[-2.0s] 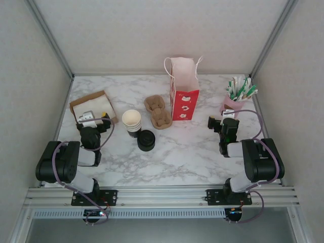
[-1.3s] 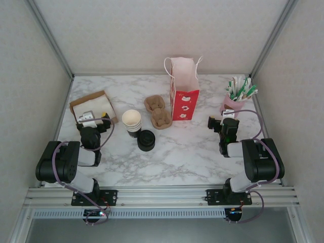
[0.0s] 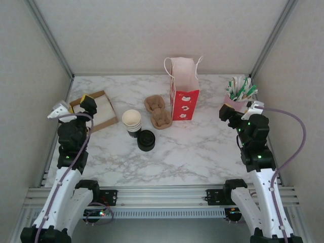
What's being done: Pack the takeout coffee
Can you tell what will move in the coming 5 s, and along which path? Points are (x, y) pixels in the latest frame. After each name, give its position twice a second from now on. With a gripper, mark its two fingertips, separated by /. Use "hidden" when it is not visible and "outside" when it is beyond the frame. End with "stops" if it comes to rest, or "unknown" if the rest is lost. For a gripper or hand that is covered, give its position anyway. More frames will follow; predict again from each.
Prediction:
robot's left gripper: (69, 105)/(85, 95) (94, 111)/(104, 100) (110, 113)/(122, 104) (112, 116)/(124, 112) (112, 116)/(123, 113) (116, 118)/(123, 116) (122, 118)/(126, 117) (122, 118)/(125, 118) (121, 118)/(125, 118) (122, 119)/(125, 118) (123, 119)/(123, 119)
robot's right gripper: (226, 105)/(244, 111) (217, 119)/(234, 127) (203, 128)/(216, 135) (184, 136)/(198, 139) (167, 147)/(182, 145) (162, 145)/(176, 143) (162, 144)/(177, 142) stops

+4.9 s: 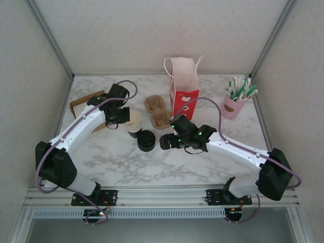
green paper cup: (133, 121) (132, 121) (131, 119) (130, 118) (129, 118) (129, 117) (128, 112) (134, 106) (154, 114) (173, 130) (179, 140)
robot's left gripper: (123, 119)/(123, 119) (123, 119)/(123, 119) (122, 117)/(122, 117) (121, 115)/(121, 115) (119, 116)/(119, 116) (118, 116)/(118, 116) (118, 115)/(118, 115) (119, 102)/(119, 102) (143, 110)/(143, 110) (167, 127)/(167, 127) (171, 136)/(171, 136)
robot's right gripper: (163, 143)/(177, 141) (163, 143)/(177, 141) (163, 143)/(177, 141) (158, 141)/(172, 139) (151, 128)/(159, 130) (143, 124)/(145, 125) (145, 120)/(145, 120) (152, 117)/(158, 119) (182, 128)/(198, 131) (199, 139)/(218, 144) (199, 140)/(218, 145)

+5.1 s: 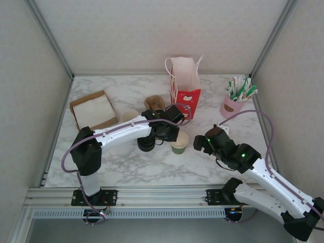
robot's left gripper: (171, 137)/(171, 137) (170, 138)/(174, 139) (159, 126)/(178, 127) (131, 126)/(148, 123) (118, 135)/(132, 127) (119, 144)/(125, 136) (123, 146)/(127, 142) stops
robot's right gripper: (199, 140)/(217, 145) (198, 140)/(217, 144) (197, 137)/(216, 141) (180, 129)/(198, 130) (150, 135)/(167, 129) (143, 141)/(158, 134) (139, 140)/(154, 133) (139, 141)/(154, 133) stops

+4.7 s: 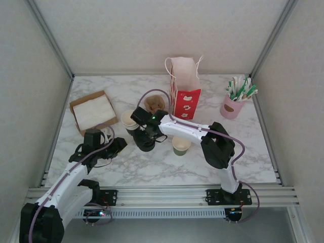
black cup lid: (146, 138) (146, 138) (146, 138) (146, 135) (160, 134) (182, 136) (189, 137) (185, 139) (184, 140) stops
robot's left gripper: (123, 146)/(127, 143) (124, 146)/(126, 143) (124, 146)/(126, 143) (123, 147)/(126, 143) (118, 140)/(128, 132) (133, 133)/(146, 128) (142, 132)/(156, 128) (140, 134)/(154, 130) stops
robot's right gripper: (140, 142)/(153, 135) (141, 141)/(153, 135) (141, 141)/(153, 135) (140, 137)/(153, 132) (147, 133)/(161, 129) (175, 135)/(189, 132) (186, 138)/(200, 137) (179, 139)/(193, 136) (178, 140)/(191, 137) (177, 141)/(191, 137) (176, 142)/(189, 138)

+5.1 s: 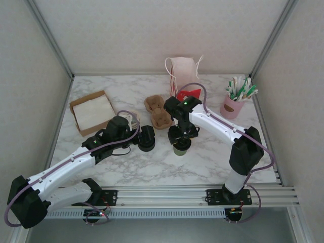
robot's left gripper: (139, 135)/(153, 131) (139, 134)/(153, 130) (139, 134)/(153, 130) (138, 134)/(153, 130) (138, 135)/(153, 131) (150, 131)/(156, 130) (164, 131)/(166, 131) (168, 131)/(171, 131) (169, 134)/(171, 134) (167, 133)/(169, 133) (166, 134)/(167, 133)
robot's right gripper: (176, 142)/(189, 138) (175, 143)/(188, 139) (175, 143)/(188, 139) (174, 143)/(188, 139) (171, 141)/(187, 136) (181, 138)/(195, 135) (196, 144)/(199, 145) (191, 144)/(193, 144) (189, 139)/(191, 139) (194, 133)/(194, 133) (189, 137)/(189, 137)

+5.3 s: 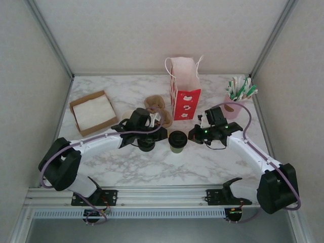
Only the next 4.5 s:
robot's left gripper: (168, 135)/(169, 135) (168, 137)/(169, 136) (168, 137)/(169, 137) (168, 137)/(169, 137) (168, 140)/(171, 139) (164, 137)/(166, 137) (165, 136)/(168, 135) (166, 138)/(169, 137) (165, 138)/(168, 137) (160, 133)/(166, 132)

